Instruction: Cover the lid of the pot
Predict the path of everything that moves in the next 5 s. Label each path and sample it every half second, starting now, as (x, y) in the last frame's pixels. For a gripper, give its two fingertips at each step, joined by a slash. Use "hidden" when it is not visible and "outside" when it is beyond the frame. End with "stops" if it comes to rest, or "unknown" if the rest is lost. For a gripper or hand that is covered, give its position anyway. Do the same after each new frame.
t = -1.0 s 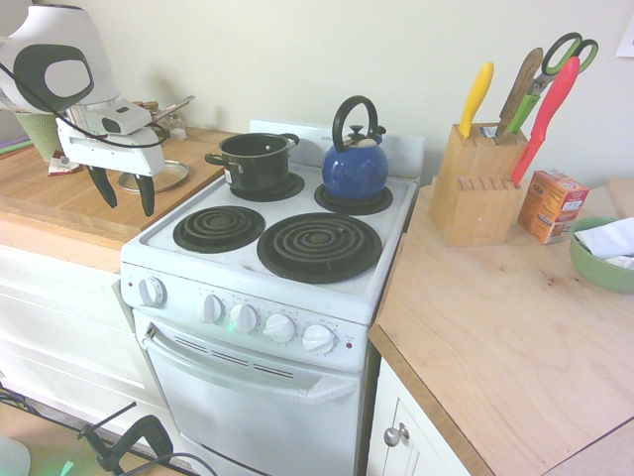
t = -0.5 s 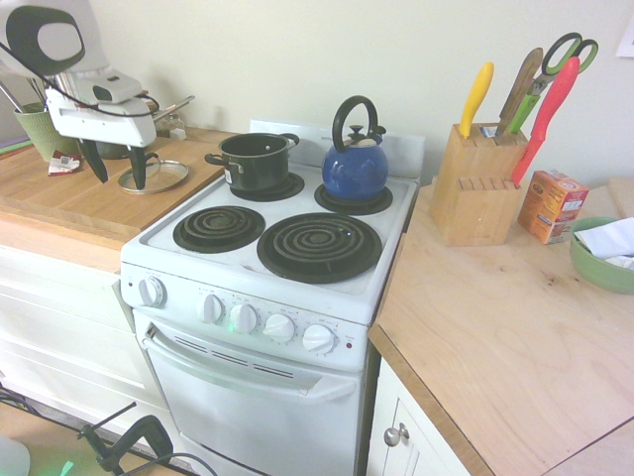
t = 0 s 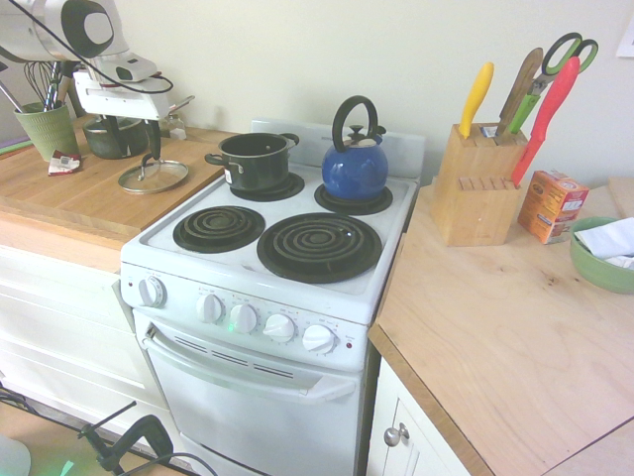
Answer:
glass pot lid: (154, 175) (154, 175) (154, 175) (154, 175) (154, 175) (154, 173) (168, 145) (199, 125) (230, 123) (245, 130) (253, 141)
gripper: (154, 157)/(125, 154) (166, 157)/(139, 154) (165, 161)/(139, 159) (162, 166)/(143, 165) (156, 166)/(149, 165) (155, 163)/(155, 163) (161, 131)/(161, 131) (200, 107)/(200, 107) (235, 111)/(235, 111) (250, 119)/(250, 119) (255, 129)/(255, 129)

